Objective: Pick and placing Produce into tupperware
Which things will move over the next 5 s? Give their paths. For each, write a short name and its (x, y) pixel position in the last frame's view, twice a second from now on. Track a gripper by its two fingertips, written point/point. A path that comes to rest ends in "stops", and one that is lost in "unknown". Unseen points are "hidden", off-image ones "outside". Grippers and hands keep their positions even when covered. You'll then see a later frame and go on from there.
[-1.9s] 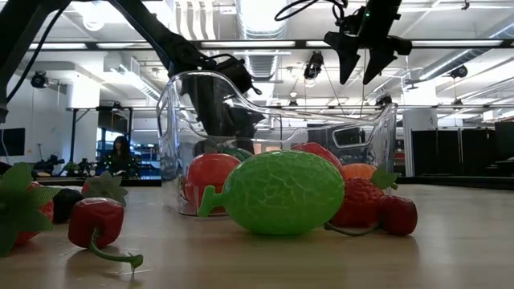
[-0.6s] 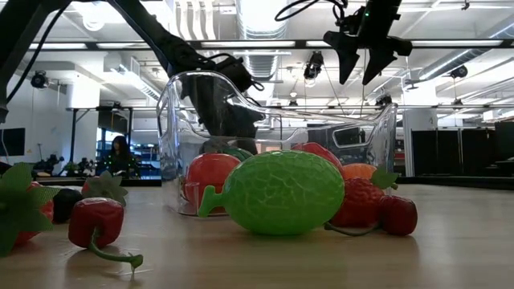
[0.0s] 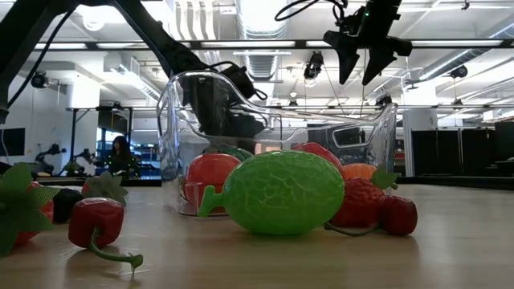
smooth red toy fruit: hidden hidden hidden hidden (258, 107) (266, 86) (328, 144) (338, 157) (335, 159) stops
robot's left gripper: (244, 183)/(257, 180) (247, 189)/(259, 186) (248, 189)/(257, 187) (251, 171)/(259, 168) (253, 118)/(260, 110) (256, 101)/(265, 86) (253, 108)/(271, 75) (237, 88)/(251, 53) (174, 53)/(176, 19) (109, 45)/outside (111, 47)/outside
robot's right gripper: (343, 85)/(364, 85) (343, 85)/(364, 85) (343, 85)/(364, 85) (343, 85)/(363, 86) (342, 78)/(358, 80) (346, 68)/(363, 73) (352, 51)/(372, 62) (369, 26)/(382, 49) outside/(379, 34) (386, 6)/(394, 63) (490, 77)/(479, 108)

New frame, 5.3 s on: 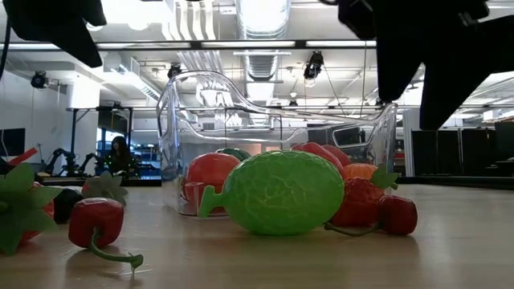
robot's left gripper: (100, 62)/(104, 25) (93, 56)/(93, 21) (94, 63)/(92, 29) (93, 68)/(91, 34) (93, 66)/(90, 33) (93, 67)/(90, 34) (94, 71)/(91, 38) (94, 74)/(91, 40) (94, 75)/(90, 43) (93, 74)/(90, 41) (97, 73)/(95, 40)
robot's right gripper: (394, 102)/(430, 128) (396, 134)/(442, 156) (389, 177)/(442, 194) (382, 189)/(433, 204) (362, 189)/(415, 206) (369, 208)/(421, 224) (379, 212)/(411, 221) (388, 209)/(405, 216) (358, 7)/(370, 23) (293, 49)/(305, 59) (300, 16)/(325, 47)

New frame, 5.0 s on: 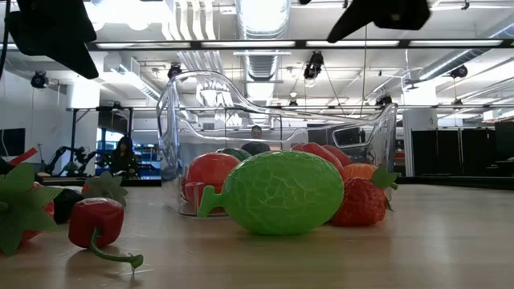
toy strawberry: (104, 191) (104, 191) (104, 191) (112, 190) (127, 189) (130, 189) (116, 191) (111, 191) stops
robot's left gripper: (97, 73)/(95, 40) (76, 93)/(69, 70) (77, 164)/(84, 140) (95, 182)/(60, 186) (120, 178)/(98, 186) (137, 185)/(141, 183) (139, 189)/(153, 183) (134, 190)/(116, 185) (135, 190)/(94, 195) (128, 195)/(94, 200) (126, 203)/(100, 209)
robot's right gripper: (300, 16)/(325, 47) (329, 11)/(356, 46) (326, 13)/(353, 46) (324, 11)/(351, 45) (323, 10)/(350, 44) (328, 22)/(355, 54) (314, 39)/(342, 65) (319, 38)/(342, 64) (314, 44)/(341, 69) (315, 47)/(341, 71) (317, 50)/(343, 73)

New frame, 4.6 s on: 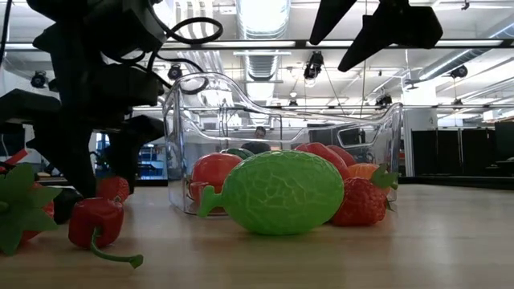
toy strawberry: (111, 191) (112, 190) (132, 143) (203, 39) hidden hidden hidden hidden hidden hidden hidden
robot's left gripper: (128, 195)/(96, 200) (122, 210)/(98, 215) (143, 165)/(128, 166) (222, 22)/(219, 13) (259, 96)/(261, 78) (204, 90)/(194, 71) (83, 134)/(14, 126) (73, 177)/outside (71, 205)/outside (62, 209)/(24, 214) (52, 212)/(29, 215)
robot's right gripper: (315, 48)/(341, 71) (318, 51)/(344, 73) (314, 44)/(340, 66) (326, 10)/(347, 30) (330, 16)/(352, 35) (333, 24)/(355, 42) (330, 36)/(350, 50) (329, 42)/(350, 55) stops

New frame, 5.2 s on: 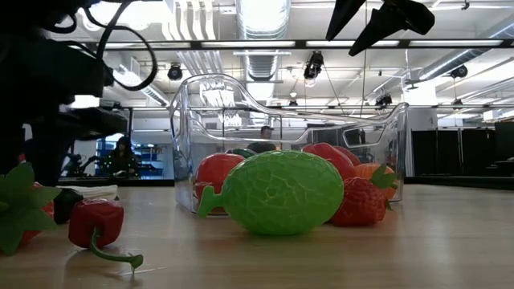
small dark red fruit: hidden (169, 23) (215, 53) hidden hidden hidden hidden hidden hidden hidden hidden
robot's left gripper: (40, 205)/(17, 208) (155, 50)/(150, 47) (226, 57)/(225, 49) (195, 77)/(184, 69) (96, 112)/(53, 95) (44, 151)/outside (47, 165)/outside (44, 172)/outside (50, 171)/outside (57, 170)/outside (58, 170)/outside
robot's right gripper: (330, 43)/(350, 56) (329, 43)/(350, 56) (330, 44)/(351, 57) (332, 44)/(353, 58) (332, 44)/(353, 58) (359, 33)/(377, 53) (461, 76)/(451, 104) (404, 177)/(392, 177) (370, 184)/(361, 177) (341, 199)/(340, 191) (361, 200)/(354, 196)

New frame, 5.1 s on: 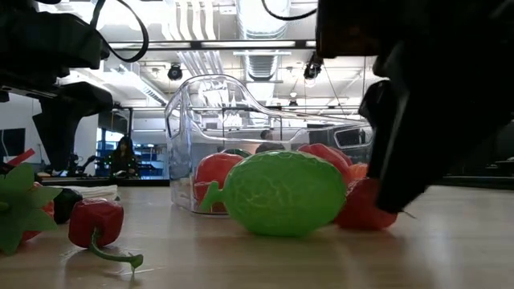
toy strawberry: (368, 205) (373, 202) (375, 201) (363, 136) (335, 81) (289, 108) hidden hidden hidden hidden hidden
robot's left gripper: (59, 170)/outside (62, 169)/(4, 172) (62, 169)/(4, 171) (62, 169)/(4, 171) (65, 167)/(8, 169) (72, 165)/(21, 165) (90, 164)/(42, 158) (67, 196)/(21, 191) (85, 217)/(47, 220) (75, 215)/(47, 216) (58, 196)/(39, 195)
robot's right gripper: (371, 206)/(361, 200) (368, 217)/(363, 208) (365, 216)/(367, 210) (366, 213)/(372, 212) (326, 67)/(339, 79) (272, 77)/(298, 97) (279, 29)/(305, 59) (305, 33)/(328, 57) (306, 37)/(327, 59) stops

